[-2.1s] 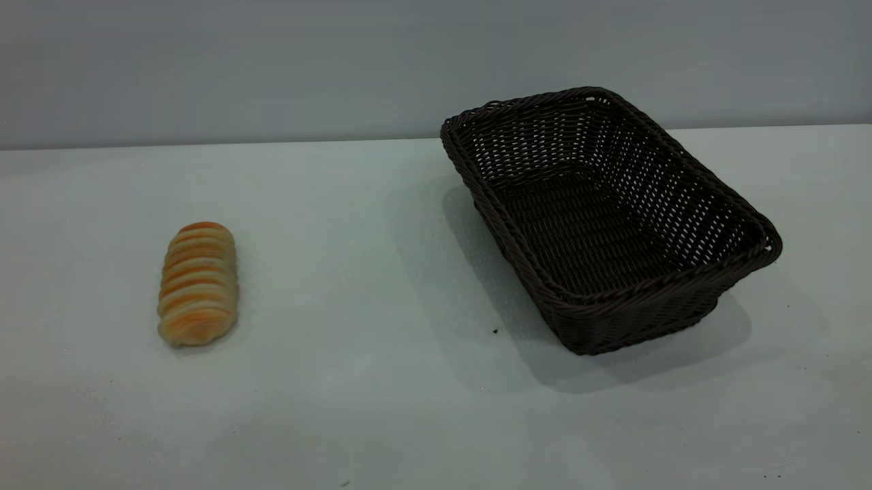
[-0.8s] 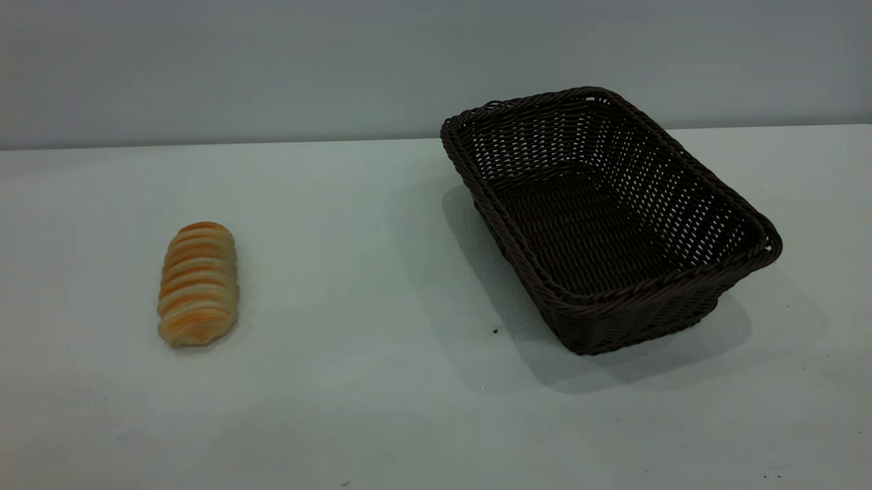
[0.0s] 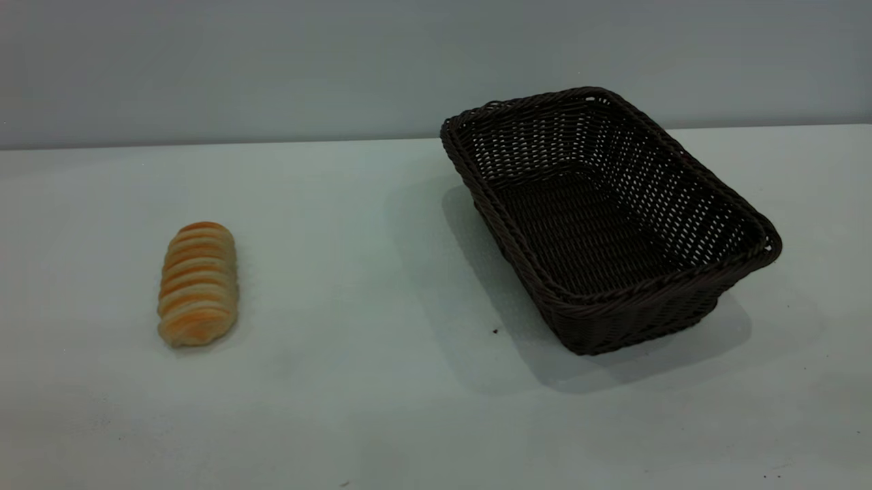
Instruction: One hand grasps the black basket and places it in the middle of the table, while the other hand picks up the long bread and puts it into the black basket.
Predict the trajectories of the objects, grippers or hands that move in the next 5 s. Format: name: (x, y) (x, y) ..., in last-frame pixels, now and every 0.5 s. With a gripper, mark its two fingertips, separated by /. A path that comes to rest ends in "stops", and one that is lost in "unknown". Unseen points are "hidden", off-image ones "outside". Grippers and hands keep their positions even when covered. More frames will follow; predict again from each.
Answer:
black wicker basket: (608, 220) (608, 220) (608, 220) (608, 220) (608, 220) (594, 226) (547, 237) (485, 250) (447, 267) (443, 274) (439, 280)
robot's right gripper: outside outside (754, 181)/(801, 168) (688, 267)/(753, 274) (658, 268)/(716, 300) (656, 281)/(697, 319) (681, 278)/(689, 285) (636, 214)/(646, 215) (576, 254)/(590, 256) (604, 197)/(658, 208) (735, 107)/(793, 103)

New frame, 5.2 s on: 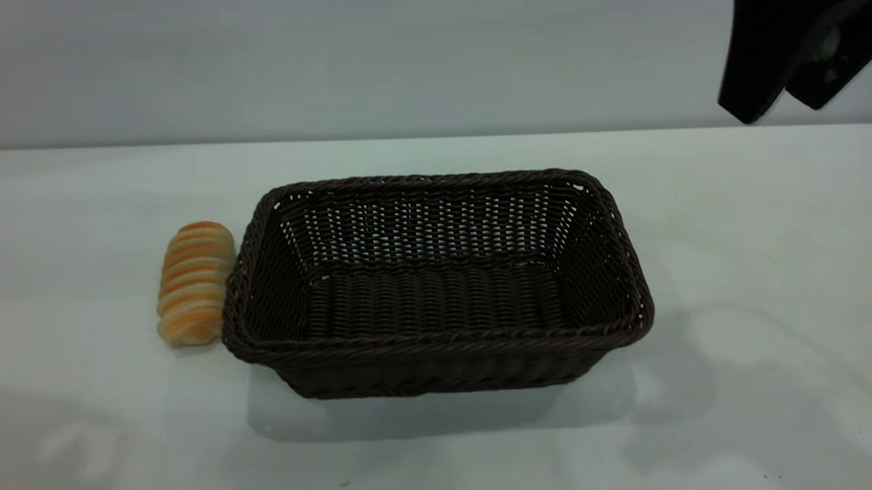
long ridged bread: (198, 283) (198, 283) (198, 283) (190, 209) (251, 172) (356, 214) (358, 244) (360, 273) (362, 299) stops
robot's left gripper: outside (58, 209)/(114, 219) (168, 285)/(203, 309) (182, 252)/(188, 255) (251, 186)/(255, 190) (341, 225)/(347, 234) (314, 135)/(356, 169) outside outside outside outside
robot's right gripper: (744, 101)/(804, 91) (783, 148)/(843, 127) (795, 187)/(856, 163) (795, 186)/(858, 164) (789, 181)/(852, 159) (787, 179)/(850, 158) (799, 179)/(860, 154) outside outside stops

